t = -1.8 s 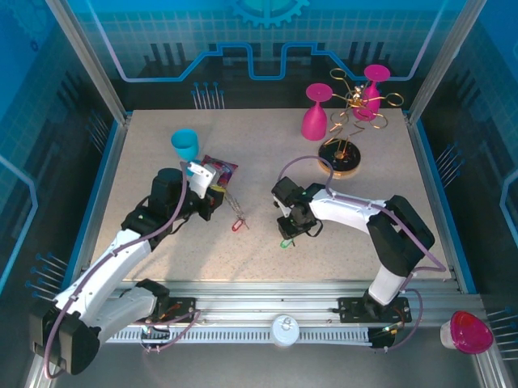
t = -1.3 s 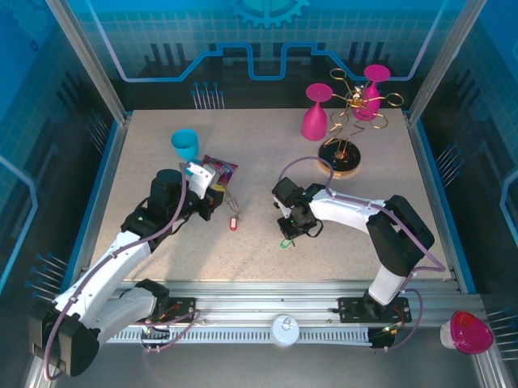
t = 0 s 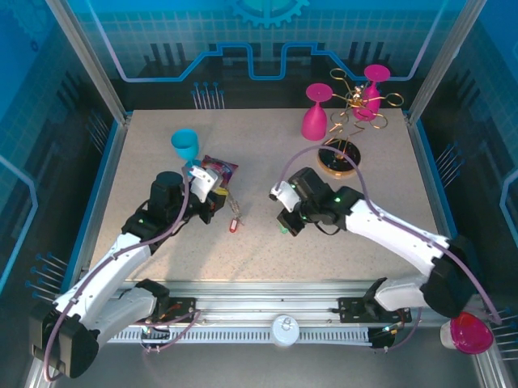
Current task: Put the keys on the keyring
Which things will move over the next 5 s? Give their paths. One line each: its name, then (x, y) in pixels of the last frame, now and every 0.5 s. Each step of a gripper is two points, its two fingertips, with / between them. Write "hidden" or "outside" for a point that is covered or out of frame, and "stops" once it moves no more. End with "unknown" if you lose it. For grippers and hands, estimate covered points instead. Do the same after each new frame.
metal keyring plate: (232, 205) (249, 224) (258, 222) (257, 224) (255, 222) stops
key with red tag: (235, 225) (251, 242) (257, 239) stops
key with green tag: (284, 229) (279, 227) (275, 226) (286, 231) (295, 239) (298, 242) (294, 238) stops
robot's left gripper: (227, 193)/(227, 193) (246, 215)/(247, 215) (255, 216)/(255, 216) (256, 216)/(256, 216) (251, 212)/(251, 212) stops
robot's right gripper: (281, 219)/(281, 219) (276, 224)/(276, 223) (273, 222)/(273, 221) (283, 226)/(284, 225) (305, 240)/(305, 240) (292, 235)/(296, 233) (289, 233)/(298, 229) (287, 232)/(293, 230) stops

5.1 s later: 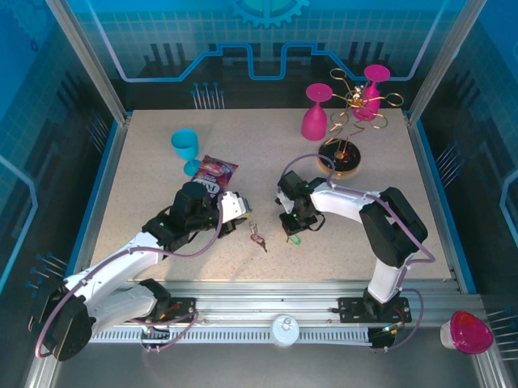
key with green tag: (294, 238) (294, 238) (286, 225) (278, 218) (269, 221) (261, 222) (258, 221) (255, 221) (252, 218) (253, 213) (255, 210)
robot's right gripper: (289, 232)/(292, 231) (289, 231)/(290, 231) (289, 232)/(289, 232) (280, 214)/(280, 214) (268, 217)/(268, 217) (261, 219)/(262, 219) (258, 218)/(258, 217) (256, 217)/(256, 217) (254, 213)/(254, 212) (256, 208)/(256, 208) (257, 208)/(258, 207)

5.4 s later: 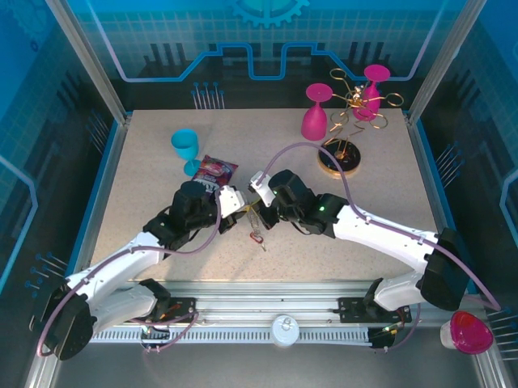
metal keyring plate: (253, 218) (252, 216) (250, 214) (250, 212) (250, 211) (252, 208) (266, 201) (278, 194) stops
key with red tag: (257, 240) (255, 237) (253, 233) (252, 231) (252, 231) (254, 228) (264, 217) (274, 206) stops
key with green tag: (256, 208) (255, 208) (254, 208) (254, 207) (255, 206) (258, 206) (280, 214) (301, 221) (311, 226) stops
robot's left gripper: (249, 205)/(249, 205) (248, 203)/(248, 203) (247, 201)/(247, 201) (247, 202)/(247, 202) (247, 201)/(247, 201) (247, 199)/(247, 199) (244, 196)/(244, 196) (242, 184)/(252, 196) (257, 174)/(273, 180) (283, 173)/(295, 175) (285, 172)/(292, 175)
robot's right gripper: (256, 204)/(256, 204) (256, 203)/(257, 203) (256, 202)/(256, 201) (257, 203)/(257, 203) (258, 201)/(258, 201) (256, 200)/(257, 200) (267, 202)/(267, 202) (301, 215)/(302, 215) (315, 223)/(316, 223) stops

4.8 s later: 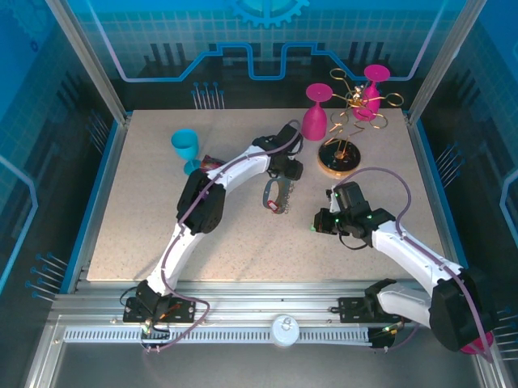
metal keyring plate: (278, 194) (278, 194) (278, 194) (276, 198) (270, 207) (260, 199) (260, 211) (261, 222) (261, 224) (262, 221) (260, 218)
key with red tag: (274, 206) (274, 206) (274, 206) (270, 214) (267, 238) (258, 213) (260, 225) (262, 253) (264, 257) (266, 244) (259, 242)
key with green tag: (314, 228) (313, 228) (313, 227) (310, 229) (294, 241) (288, 246) stops
robot's left gripper: (285, 172)/(296, 175) (282, 173)/(289, 175) (284, 176)/(286, 177) (285, 171)/(285, 171) (279, 178)/(279, 178) (261, 189)/(261, 189) (261, 203)/(261, 203) (261, 207)/(261, 207) (262, 209)/(262, 209) (262, 205)/(262, 206) (262, 202)/(262, 203)
robot's right gripper: (316, 222)/(316, 222) (316, 222)/(316, 222) (315, 221)/(316, 222) (315, 222)/(316, 222) (300, 233)/(300, 233) (290, 239)/(294, 239) (285, 216)/(290, 209) (269, 218)/(270, 210) (263, 215)/(264, 210) (271, 221)/(274, 214) (267, 226)/(270, 219)

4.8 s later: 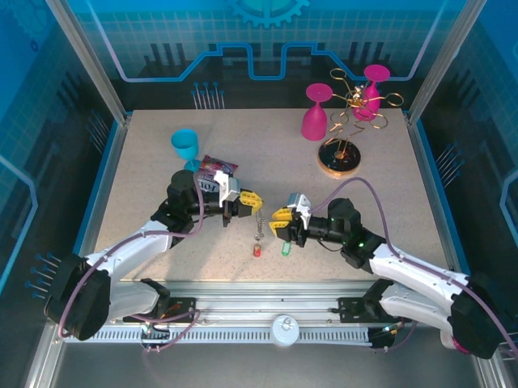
key with red tag: (257, 250) (262, 230) (262, 230) (264, 243) (260, 245) (264, 250) (270, 258) (276, 264) (272, 254) (274, 236) (268, 233)
robot's left gripper: (262, 203)/(262, 203) (262, 202)/(262, 203) (262, 203)/(262, 203) (262, 203)/(262, 203) (262, 203)/(262, 203) (262, 203)/(262, 203) (262, 203)/(262, 203) (254, 199)/(258, 203) (239, 191)/(248, 202) (244, 201)/(246, 205) (244, 196)/(246, 201)
robot's right gripper: (271, 224)/(273, 217) (264, 227)/(267, 219) (261, 225)/(263, 219) (261, 224)/(262, 220) (259, 222)/(260, 218) (259, 219)/(259, 218) (262, 219)/(262, 218) (264, 219)/(264, 219) (259, 219)/(259, 219) (263, 207)/(263, 207) (260, 201)/(260, 201)

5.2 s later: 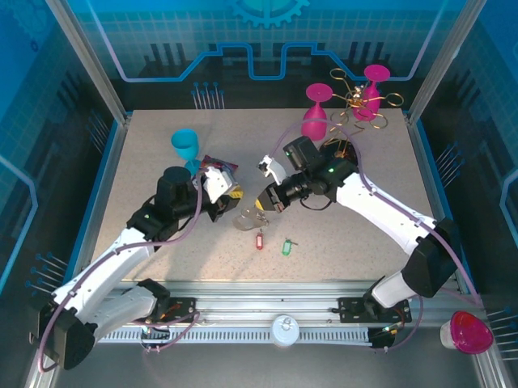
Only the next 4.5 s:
metal keyring plate: (250, 219) (257, 221) (256, 223) (254, 224) (256, 227) (256, 230) (256, 230) (260, 237) (259, 241) (254, 240)
key with red tag: (260, 240) (262, 235) (262, 238) (261, 240) (262, 241) (262, 243) (262, 243) (271, 245) (273, 241) (265, 233)
robot's left gripper: (240, 189)/(243, 194) (250, 214)/(251, 220) (254, 220)/(254, 226) (254, 224)/(254, 224) (255, 229)/(255, 229) (256, 227)/(256, 227) (255, 227)/(255, 228) (254, 228)/(254, 228) (251, 222)/(252, 231) (249, 221)/(251, 228)
robot's right gripper: (258, 205)/(258, 204) (259, 215)/(260, 214) (256, 216)/(257, 216) (254, 219)/(254, 219) (270, 220)/(274, 209) (262, 228)/(263, 219) (260, 228)/(261, 222) (257, 228)/(257, 224) (257, 223)/(257, 223) (253, 224)/(253, 224)

